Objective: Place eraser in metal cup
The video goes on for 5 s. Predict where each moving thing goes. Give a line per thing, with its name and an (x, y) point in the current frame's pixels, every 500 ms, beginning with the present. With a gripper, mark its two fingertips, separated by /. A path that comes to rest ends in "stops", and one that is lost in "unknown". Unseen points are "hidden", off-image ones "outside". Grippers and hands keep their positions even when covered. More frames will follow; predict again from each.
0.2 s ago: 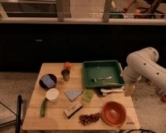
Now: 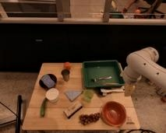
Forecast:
robot's right gripper: (127, 96)/(123, 77) (127, 96)/(123, 77) (127, 96)/(123, 77) (124, 97)/(119, 78) (121, 99)/(115, 80) (117, 101)/(110, 82) (112, 103)/(105, 84) (108, 106)/(100, 87) (102, 109)/(95, 90) (98, 112)/(91, 94) (94, 115)/(87, 96)

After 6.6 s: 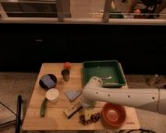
tan and black eraser: (73, 110) (73, 110) (73, 110) (73, 110) (73, 110) (73, 110) (73, 110) (71, 107) (71, 104) (70, 102) (69, 99)
light green cup: (90, 103) (90, 105) (91, 107) stops
robot's right gripper: (87, 119)/(81, 101) (85, 117)/(79, 99) (80, 116)/(73, 99) (79, 117)/(71, 101) (77, 116)/(71, 103) (74, 111)/(72, 108) (73, 109)/(72, 108) (73, 105)/(72, 104) (75, 98)/(74, 97) (79, 93)/(79, 92) (74, 92)/(73, 91)

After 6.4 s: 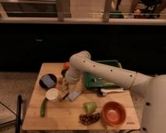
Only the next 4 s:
tan and black eraser: (67, 91) (68, 83) (61, 78) (61, 75) (61, 73) (63, 71) (65, 71) stops
robot's right gripper: (67, 90)/(67, 89) (68, 82)/(67, 81) (62, 77)/(61, 76) (60, 75)/(60, 74) (62, 72)/(62, 71) (64, 69)/(64, 68) (65, 69)/(65, 68) (66, 73)/(66, 66) (67, 77)/(66, 63)

